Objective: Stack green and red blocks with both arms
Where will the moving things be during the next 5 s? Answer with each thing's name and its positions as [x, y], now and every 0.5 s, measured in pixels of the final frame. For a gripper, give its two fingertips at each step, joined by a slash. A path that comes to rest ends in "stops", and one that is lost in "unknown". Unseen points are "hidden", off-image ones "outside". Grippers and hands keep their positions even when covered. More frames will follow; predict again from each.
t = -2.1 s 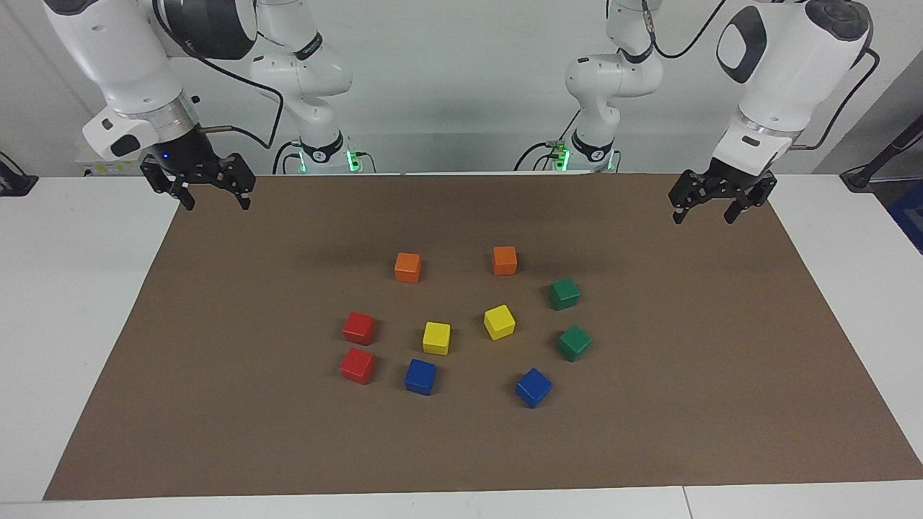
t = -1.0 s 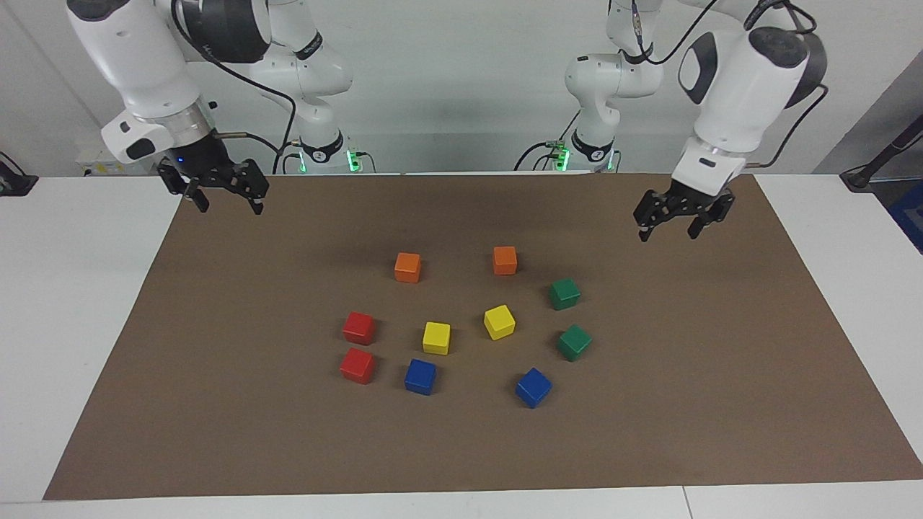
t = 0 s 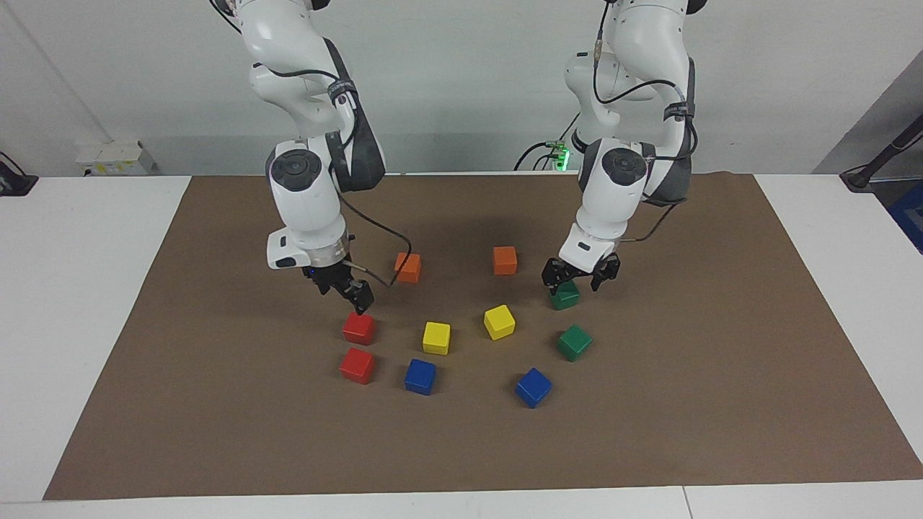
red block: [359, 327] [359, 327] [359, 327] [358, 330] [356, 330] [342, 326] [272, 299] [246, 306] [246, 313] stops
green block: [564, 293] [565, 294] [567, 295] [585, 293] [690, 297] [695, 307] [695, 311] [688, 314] stops
robot's left gripper: [556, 297]/[593, 293] [553, 307]/[588, 301] [549, 306]/[581, 297] [576, 303]/[596, 297] [681, 302]/[704, 300] [684, 316]/[706, 314] [679, 318]/[711, 316] [687, 323]/[726, 318] [594, 355]/[629, 335] [580, 375]/[610, 352] [566, 362]/[597, 340]
robot's right gripper: [327, 295]/[359, 315] [340, 309]/[372, 328] [343, 314]/[377, 330] [342, 322]/[377, 336] [349, 328]/[369, 336] [311, 316]/[333, 322] [250, 297]/[273, 300] [235, 306]/[259, 306] [235, 314]/[260, 314] [224, 312]/[266, 311] [254, 319]/[298, 322]

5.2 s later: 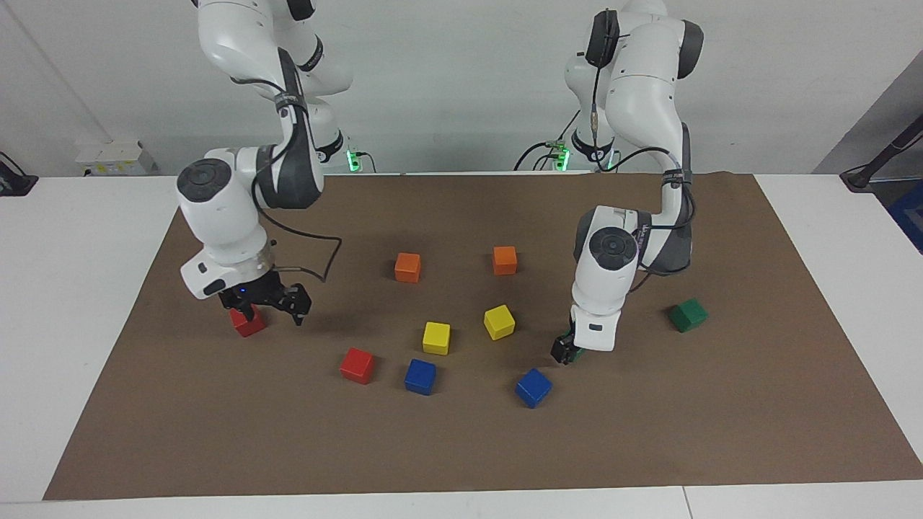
red block: [358, 365] [356, 367] [355, 369] [354, 369] [352, 368] [304, 335] [254, 292] [239, 291] [237, 301] stops
green block: [574, 342] [610, 327] [705, 297] [714, 297] [708, 301] [704, 302] stops
robot's left gripper: [563, 359]/[592, 339] [589, 341]/[610, 331] [716, 296]/[740, 292] [699, 306]/[722, 305] [699, 308]/[721, 305] [694, 312]/[715, 307] [693, 313]/[714, 308] [691, 313]/[712, 308] [684, 311]/[720, 303] [695, 275]/[734, 268] [717, 211]/[761, 205]
robot's right gripper: [286, 328]/[328, 338] [327, 351]/[364, 371] [334, 364]/[371, 384] [340, 364]/[376, 383] [348, 367]/[369, 378] [302, 344]/[326, 350] [234, 289]/[260, 286] [223, 299]/[249, 291] [227, 314]/[253, 307] stops

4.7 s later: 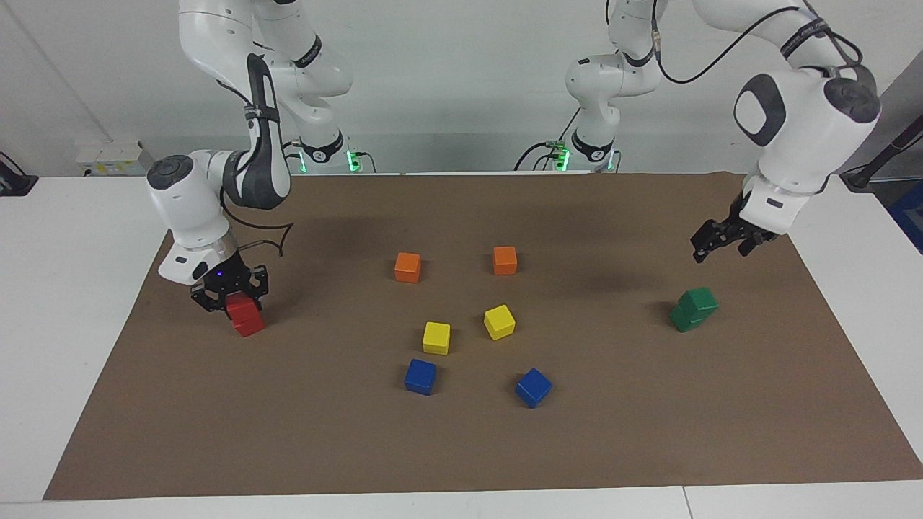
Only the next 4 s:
robot's left gripper: [708, 243]/[750, 236] [717, 209]/[762, 203] [702, 218]/[747, 213] [700, 214]/[746, 209] [703, 217]/[748, 211] [705, 209]/[751, 204] [704, 212]/[753, 211] [700, 213]/[750, 214] [689, 212]/[739, 214]
robot's right gripper: [233, 317]/[258, 309] [231, 319]/[256, 311] [230, 320]/[259, 311] [222, 322]/[265, 307] [200, 270]/[246, 263] [202, 226]/[248, 226] [200, 193]/[249, 192] [184, 196]/[235, 198] [185, 200]/[236, 202]

